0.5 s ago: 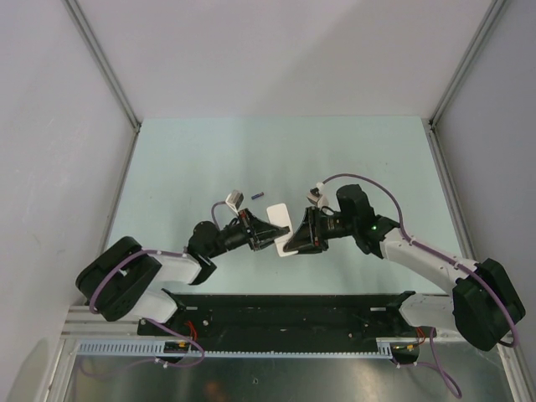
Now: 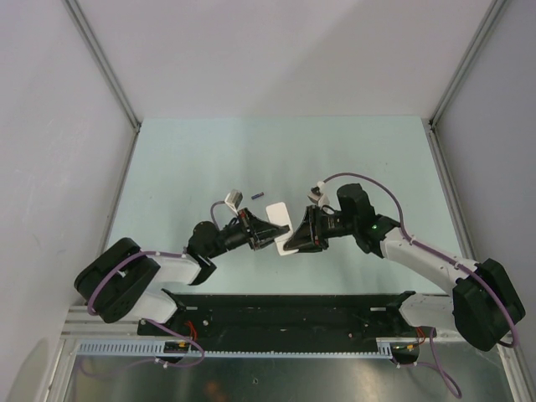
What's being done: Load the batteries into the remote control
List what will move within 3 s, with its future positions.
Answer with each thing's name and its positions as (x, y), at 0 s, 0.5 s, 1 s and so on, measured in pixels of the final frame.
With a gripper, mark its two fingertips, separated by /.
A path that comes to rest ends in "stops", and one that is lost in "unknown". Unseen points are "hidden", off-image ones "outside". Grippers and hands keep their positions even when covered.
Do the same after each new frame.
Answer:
white remote control: (281, 229) (282, 227) (278, 227) (264, 218) (249, 210) (240, 208) (234, 207)
robot's left gripper: (288, 232)/(288, 231) (287, 227)/(287, 226) (290, 245)/(289, 244) (274, 199)/(277, 199) (227, 221)/(230, 222) (226, 209)/(229, 210) (220, 195)/(240, 198)
robot's right gripper: (285, 246)/(287, 248) (284, 239)/(286, 242) (286, 216)/(295, 221) (315, 225)/(329, 227) (326, 227)/(342, 228) (330, 228)/(348, 229) (334, 230)/(352, 230)

